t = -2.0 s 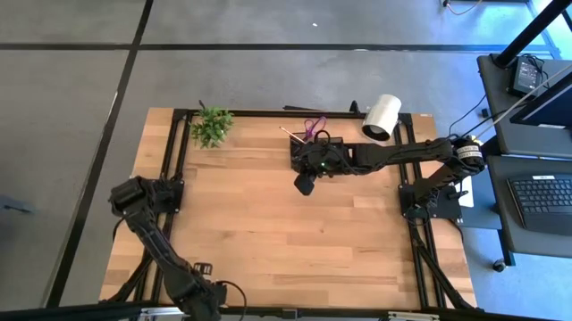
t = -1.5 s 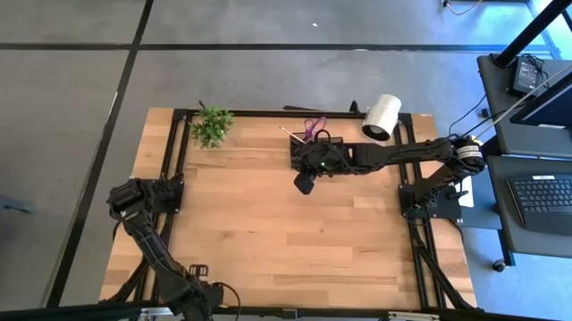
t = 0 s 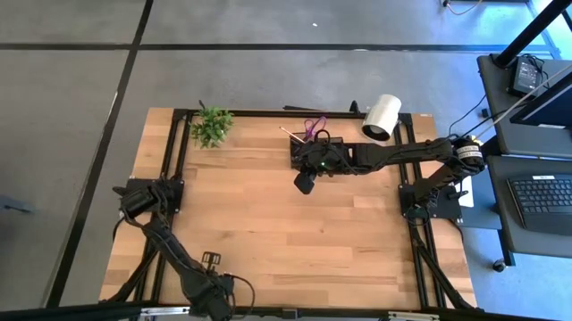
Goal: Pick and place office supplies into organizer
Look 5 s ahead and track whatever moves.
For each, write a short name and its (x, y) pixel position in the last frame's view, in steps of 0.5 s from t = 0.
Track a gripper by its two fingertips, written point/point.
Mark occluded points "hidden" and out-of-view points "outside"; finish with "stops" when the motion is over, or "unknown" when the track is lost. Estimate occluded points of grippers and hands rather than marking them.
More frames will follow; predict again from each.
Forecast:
yellow pencil: hidden hidden (237, 232) (251, 211) (261, 196) (265, 189) (265, 187) stops
robot's left gripper: (210, 279)/(210, 280) (228, 255)/(227, 255) (236, 235)/(236, 235) (250, 209)/(249, 209) (262, 194)/(262, 194) (265, 187)/(265, 187) stops
robot's right gripper: (294, 167)/(297, 162) (295, 167)/(298, 163) (293, 172)/(297, 168) (283, 169)/(286, 167) (279, 168)/(281, 165) (273, 163)/(276, 158) (258, 166)/(260, 160) (249, 169)/(251, 161) (247, 174)/(249, 166) stops

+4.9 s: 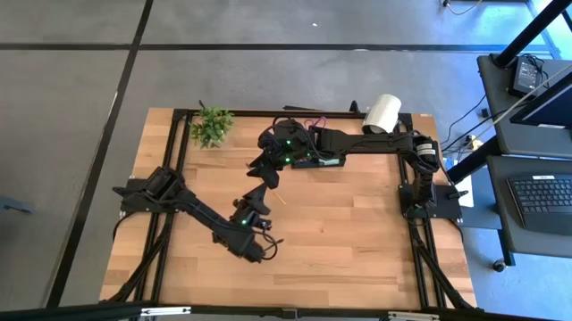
yellow pencil: (266, 184) (269, 181) (269, 180) (269, 177) (269, 163) (268, 149) (274, 134) (282, 119) (287, 124) (292, 134) (295, 136)
robot's left gripper: (266, 183)/(265, 183) (269, 180)/(269, 180) (269, 180)/(269, 180) (268, 180)/(267, 181) (261, 184)/(260, 188) (240, 189)/(243, 196) (227, 181)/(231, 187) (245, 183)/(247, 189) (248, 156)/(250, 162) (245, 147)/(248, 152) (242, 145)/(246, 150)
robot's right gripper: (247, 174)/(249, 166) (248, 173)/(249, 167) (248, 171)/(249, 170) (248, 170)/(249, 169) (249, 163)/(250, 162) (251, 138)/(251, 137) (252, 123)/(253, 122) (267, 105)/(268, 103) (273, 107)/(274, 106) (277, 122)/(277, 120) (280, 128)/(280, 127)

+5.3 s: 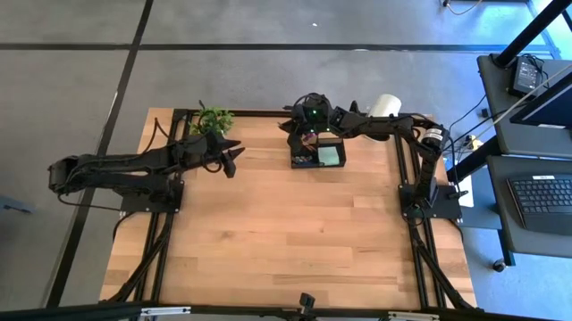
robot's left gripper: (242, 143)/(245, 148) (241, 144)/(244, 149) (242, 147)/(245, 152) (223, 139)/(226, 145) (211, 139)/(214, 144) (216, 147)/(219, 151) stops
robot's right gripper: (280, 128)/(280, 127) (280, 130)/(282, 123) (294, 111)/(299, 105) (325, 134)/(328, 126) (344, 155)/(345, 146) (349, 161)/(350, 152) (352, 163)/(353, 154) (356, 161)/(356, 152) (358, 161)/(359, 152) (366, 158)/(367, 149) (362, 161)/(364, 153)

